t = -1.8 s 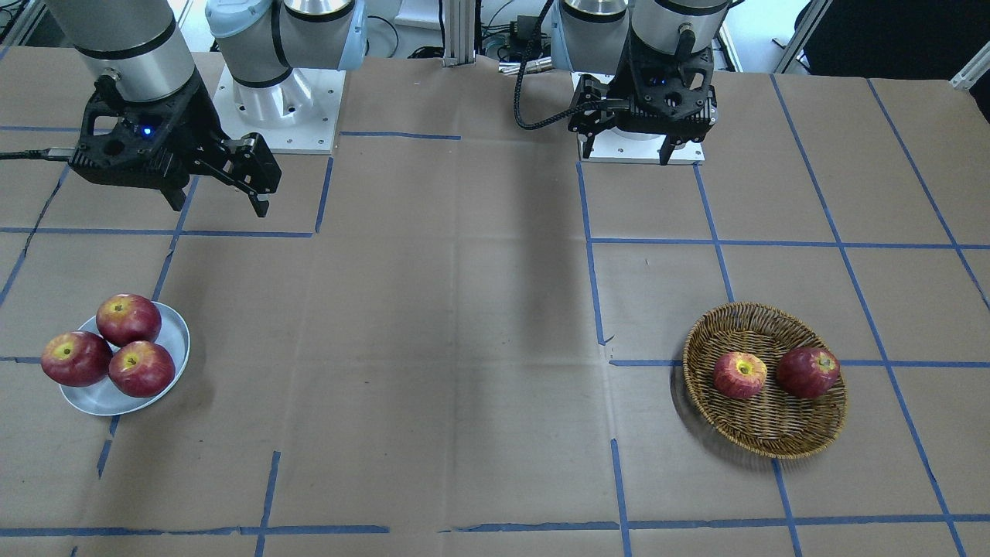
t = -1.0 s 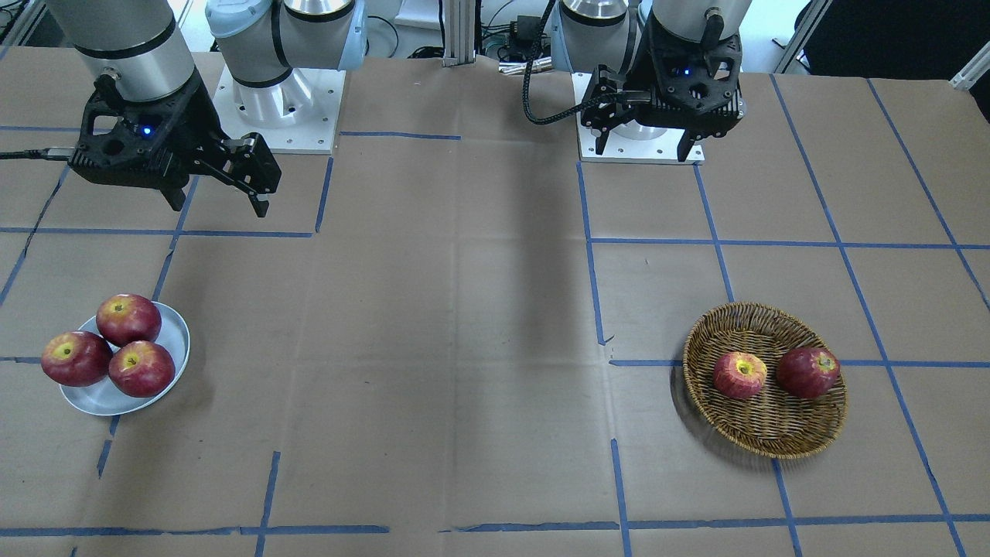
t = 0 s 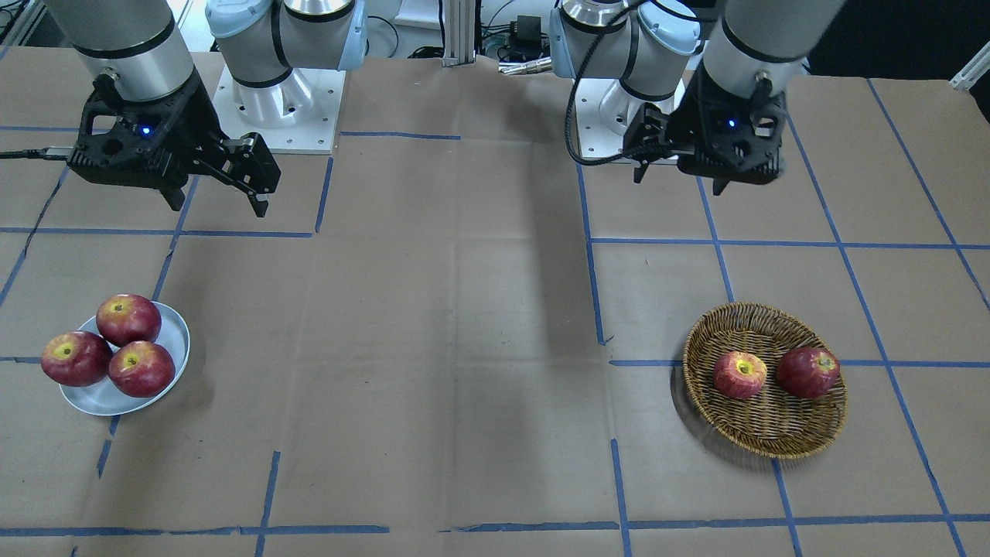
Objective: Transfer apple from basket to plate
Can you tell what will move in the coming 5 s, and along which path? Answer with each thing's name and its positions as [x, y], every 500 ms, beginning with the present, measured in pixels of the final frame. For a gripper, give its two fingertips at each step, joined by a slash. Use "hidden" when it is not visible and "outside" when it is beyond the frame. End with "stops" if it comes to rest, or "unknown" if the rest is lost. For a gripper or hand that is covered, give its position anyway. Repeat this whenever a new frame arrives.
red-yellow apple: [739, 374] [739, 374] [739, 374] [739, 374] [739, 374] [710, 372] [625, 363] [539, 355] [476, 351] [461, 355] [452, 357]
robot's left gripper: [713, 191]/[641, 179] [777, 281]/[706, 264] [799, 353]/[735, 336] [778, 372]/[720, 354] [765, 384]/[710, 369] [752, 387]/[713, 377] [746, 372]/[707, 366] [591, 348]/[551, 349] [485, 355]/[449, 357] [472, 361]/[436, 363] [470, 364]/[434, 366]

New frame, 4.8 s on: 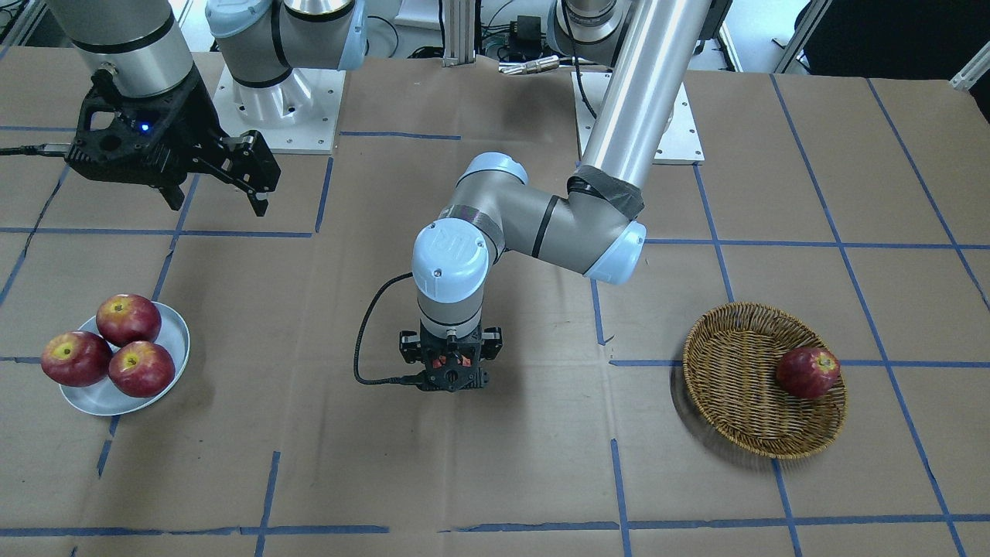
robot's left gripper: [470, 364]/[434, 365] [471, 364]/[433, 366] [480, 358]/[423, 360] [566, 304]/[498, 301] [681, 212]/[608, 207] [696, 206]/[623, 198] [695, 214]/[622, 206] [695, 195]/[621, 186] stops
robot's right gripper: [260, 209]/[184, 204] [261, 208]/[184, 202] [262, 208]/[186, 202] [261, 200]/[184, 194] [259, 199]/[182, 192] [315, 235]/[239, 228] [427, 297]/[357, 290] [471, 332]/[409, 327] [477, 353]/[420, 349] [477, 363]/[424, 360] [468, 372]/[432, 370]

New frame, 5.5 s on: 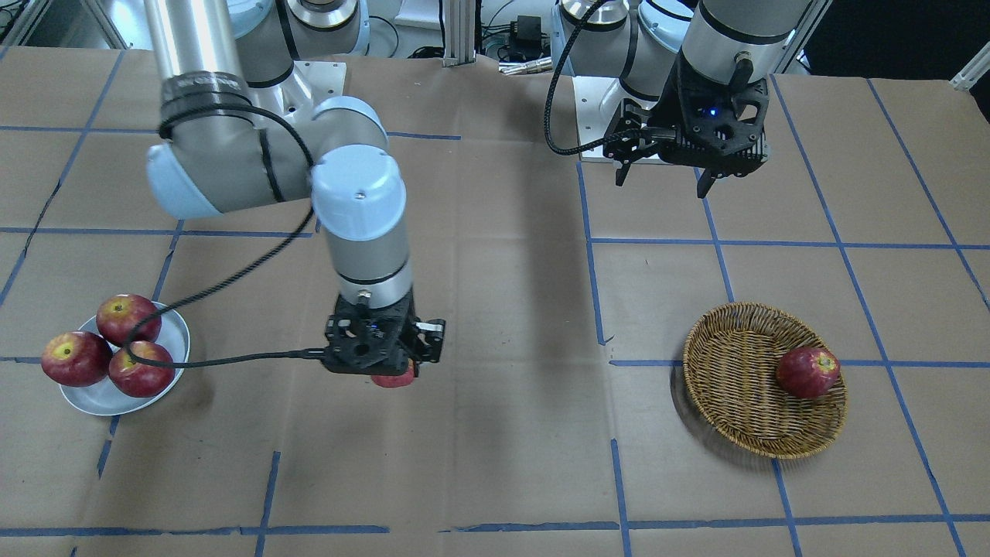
red-yellow apple: [393, 364] [257, 351] [122, 338] [65, 333] [78, 333] [90, 333] stops
robot's right gripper: [419, 369]/[378, 367] [242, 352]/[195, 352] [105, 337]/[56, 343] [112, 340]/[67, 347] [120, 335]/[77, 341] [120, 338]/[71, 344] [97, 343]/[23, 351] [82, 325]/[0, 334] [183, 250]/[102, 255] [250, 205]/[168, 208] [258, 193]/[177, 194]

